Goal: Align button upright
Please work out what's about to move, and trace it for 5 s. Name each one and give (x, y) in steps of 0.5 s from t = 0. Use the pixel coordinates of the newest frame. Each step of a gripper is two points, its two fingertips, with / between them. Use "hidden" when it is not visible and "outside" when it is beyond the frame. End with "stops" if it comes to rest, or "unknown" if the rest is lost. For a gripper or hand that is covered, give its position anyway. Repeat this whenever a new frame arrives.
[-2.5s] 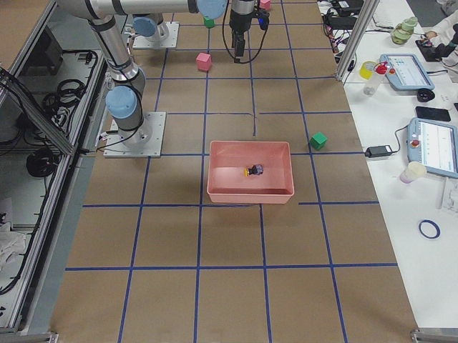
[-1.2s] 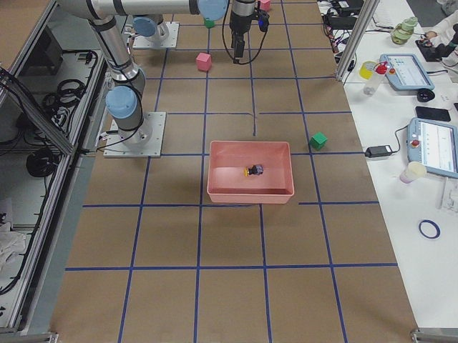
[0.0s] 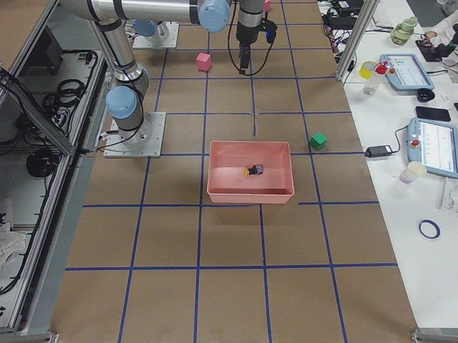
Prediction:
yellow-capped black push button: (254, 170) (254, 170) (254, 170) (254, 170) (254, 170) (254, 170) (254, 170) (254, 171) (253, 167) (253, 162) (263, 131)
robot's right gripper: (242, 59)/(242, 73) (247, 71)/(245, 87) (252, 95)/(250, 113) (252, 129)/(249, 148) (255, 143)/(251, 161) (260, 154)/(255, 171) (260, 161)/(255, 178) (257, 163)/(253, 180) (252, 167)/(250, 175) (250, 159)/(248, 166) (258, 141)/(257, 148)

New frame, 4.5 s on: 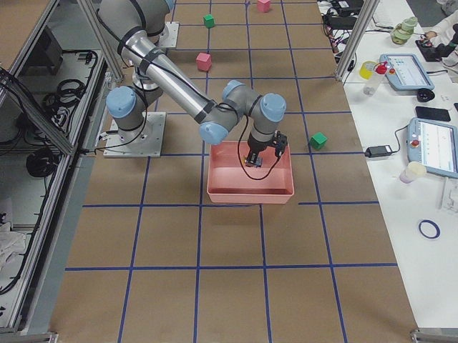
yellow-capped black push button: (253, 161) (263, 130) (274, 98) (274, 82) (273, 71) (269, 71) (266, 73) stops
robot's left gripper: outside outside outside outside outside outside outside (248, 4)/(250, 13) (247, 29)/(251, 37) (250, 46)/(255, 54) (259, 62)/(266, 71)
robot's right gripper: (250, 158)/(248, 166) (259, 140)/(257, 147) (271, 97)/(272, 103) (273, 79)/(274, 85) (272, 68)/(273, 74) (268, 67)/(269, 73) (266, 65)/(267, 75) (269, 60)/(270, 73) (273, 62)/(273, 77) (264, 63)/(268, 77) (260, 61)/(266, 75)

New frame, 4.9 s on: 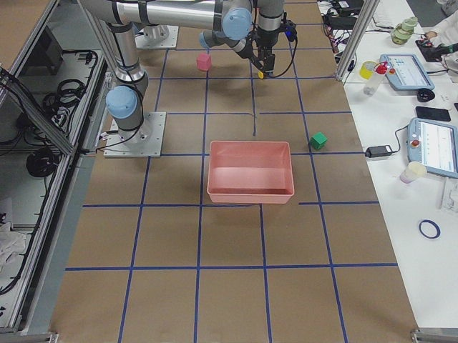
yellow-capped black push button: (266, 73) (266, 73) (266, 71) (268, 65) hidden hidden hidden (255, 71) stops
robot's left gripper: (259, 60)/(265, 69) (260, 69)/(267, 79) (262, 71)/(266, 77) (265, 65)/(267, 70) (266, 54)/(269, 58) (253, 61)/(257, 64) (252, 64)/(257, 66) (249, 62)/(261, 65) (246, 39)/(257, 44) outside/(245, 1) outside

